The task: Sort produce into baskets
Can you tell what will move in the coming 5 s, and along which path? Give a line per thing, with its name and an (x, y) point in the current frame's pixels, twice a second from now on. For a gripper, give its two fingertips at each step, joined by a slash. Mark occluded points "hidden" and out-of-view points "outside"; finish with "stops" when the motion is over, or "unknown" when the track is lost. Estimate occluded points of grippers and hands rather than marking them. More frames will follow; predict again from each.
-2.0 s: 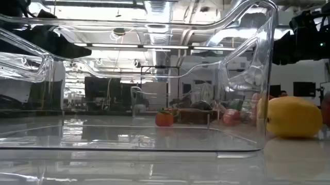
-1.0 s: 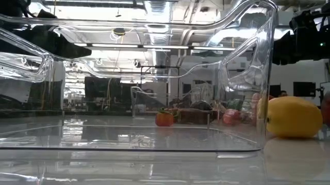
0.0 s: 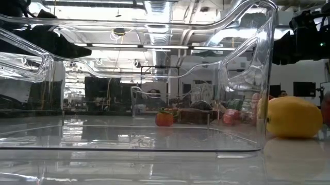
dark purple eggplant: (201, 108) (201, 108) (201, 108) (201, 108) (201, 108) (201, 108) (201, 108) (201, 108) (201, 108) (194, 97) (180, 68)
robot's left gripper: (91, 54)/(92, 53) (92, 43)/(91, 44) (89, 26)/(85, 12) (80, 11)/outside (84, 35)/(83, 18) (86, 16)/outside (98, 27)/(103, 12) (104, 26)/(109, 10) (105, 22)/(109, 5) (105, 23)/(109, 5) (104, 24)/(109, 8)
robot's right gripper: (252, 53)/(252, 58) (252, 53)/(252, 58) (252, 53)/(252, 58) (265, 2)/(255, 31) outside/(257, 24) outside/(253, 28) (229, 30)/(239, 47) (212, 75)/(221, 83) (194, 106)/(205, 108) (192, 106)/(201, 108) (171, 49)/(182, 52)

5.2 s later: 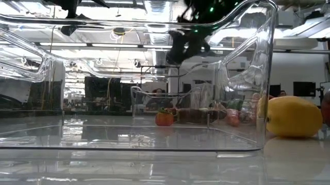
dark purple eggplant: (175, 57) (179, 83) (183, 108) stops
brown sweet potato: (199, 116) (199, 116) (199, 116) (199, 115) (199, 114) (178, 106) (163, 105) (161, 110) stops
red chili pepper: (176, 114) (176, 114) (176, 114) (177, 114) (177, 114) (178, 114) (179, 115) (179, 115) (181, 115) (178, 100) (169, 78)
robot's left gripper: (104, 25)/(109, 9) (104, 25)/(109, 9) (104, 25)/(109, 9) (108, 32)/(114, 18) (109, 34)/(115, 19) (108, 29)/(114, 13) (110, 26)/(114, 8) (110, 26)/(114, 9) (110, 26)/(114, 8) outside outside
robot's right gripper: (170, 59)/(182, 61) (170, 59)/(183, 64) (191, 62)/(201, 69) (202, 98)/(204, 104) (206, 121)/(207, 122) (173, 61)/(178, 65) (166, 68)/(173, 75) (165, 68)/(163, 72) (185, 116)/(175, 111) (185, 118)/(181, 116) (159, 62)/(162, 63)

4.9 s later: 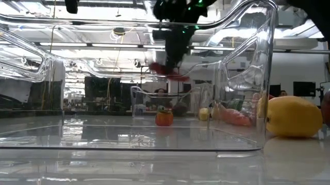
red chili pepper: (168, 72) (173, 100) (172, 112) (172, 112) (172, 112) (172, 112) (172, 112) (173, 112) stops
white garlic bulb: (217, 113) (217, 113) (217, 113) (217, 113) (216, 112) (212, 102) (197, 63) (179, 76) (173, 104) (171, 110) (169, 110)
robot's left gripper: outside outside outside (113, 4)/outside stops
robot's right gripper: (165, 74)/(166, 74) (171, 66)/(178, 70) (194, 58)/(201, 63) (212, 96)/(220, 98) (217, 116)/(223, 116) (214, 97)/(217, 98) (186, 61)/(192, 65) (179, 69)/(188, 76) (197, 79)/(209, 83) (196, 97)/(213, 102) (195, 113)/(211, 116)

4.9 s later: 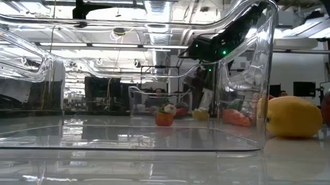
red chili pepper: (176, 112) (173, 112) (173, 112) (173, 112) (174, 112) (174, 112) (174, 112) (174, 112) (174, 112) (172, 112) (169, 113)
white garlic bulb: (170, 110) (167, 110) (167, 110) (166, 110) (166, 110) (166, 110) (166, 110) (166, 110) (166, 110) (163, 110) (161, 110)
yellow corn cob: (201, 114) (201, 114) (197, 84) (190, 66) (174, 98) (171, 104) (171, 104) (171, 104) (171, 104) (156, 103) (151, 105)
long brownish-green vegetable: hidden hidden hidden hidden hidden hidden hidden hidden (195, 58) (184, 98) (180, 113)
robot's right gripper: (193, 110)/(210, 114) (200, 114)/(208, 116) (210, 83)/(217, 83) (182, 63)/(188, 65) (173, 66)/(185, 73) (225, 75)/(235, 79) (247, 110)/(258, 112) (247, 120)/(253, 120) (199, 63)/(207, 65) (168, 46)/(175, 51) (201, 61)/(207, 66)

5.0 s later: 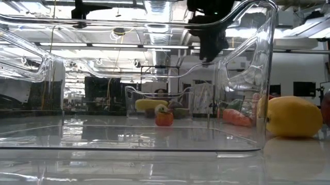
yellow corn cob: (151, 105) (151, 105) (151, 105) (151, 105) (151, 105) (148, 105) (146, 105) stops
red bell pepper: (265, 106) (265, 106) (264, 106) (249, 100) (229, 95) (204, 98) (178, 101) (173, 102) stops
robot's left gripper: (112, 8)/outside (111, 11)/outside (111, 11)/outside (111, 11)/outside (111, 11)/outside (112, 0)/outside (113, 22)/(119, 6) (122, 35)/(129, 20) (124, 19)/(128, 2) (121, 13)/outside (121, 14)/outside
robot's right gripper: (201, 61)/(207, 66) (228, 85)/(240, 94) (268, 92)/(265, 95) (264, 111)/(262, 111) (213, 72)/(221, 73) (170, 55)/(182, 61) (183, 68)/(192, 72) (216, 86)/(226, 87) (232, 105)/(244, 105) (227, 98)/(236, 99) (221, 87)/(226, 88)

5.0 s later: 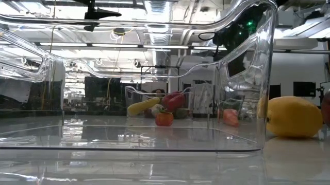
green bell pepper: (231, 107) (231, 107) (230, 107) (216, 100) (192, 90) (170, 84) (159, 92) (149, 99) stops
orange carrot: (230, 117) (230, 117) (230, 117) (230, 117) (230, 117) (230, 117) (230, 117) (230, 117) (229, 118) (228, 119) (226, 111)
robot's left gripper: (121, 14)/outside (121, 14)/outside (122, 14)/outside (121, 15)/outside (121, 15)/outside (122, 13)/outside (121, 20)/(125, 2) (120, 21)/(124, 4) (120, 19)/(123, 2) stops
robot's right gripper: (221, 87)/(226, 88) (225, 95)/(233, 96) (231, 111)/(237, 111) (223, 92)/(229, 93) (177, 60)/(185, 67) (171, 67)/(180, 73) (191, 68)/(199, 76) (208, 83)/(219, 91) (220, 107)/(241, 111) (217, 118)/(230, 119) (205, 99)/(212, 100)

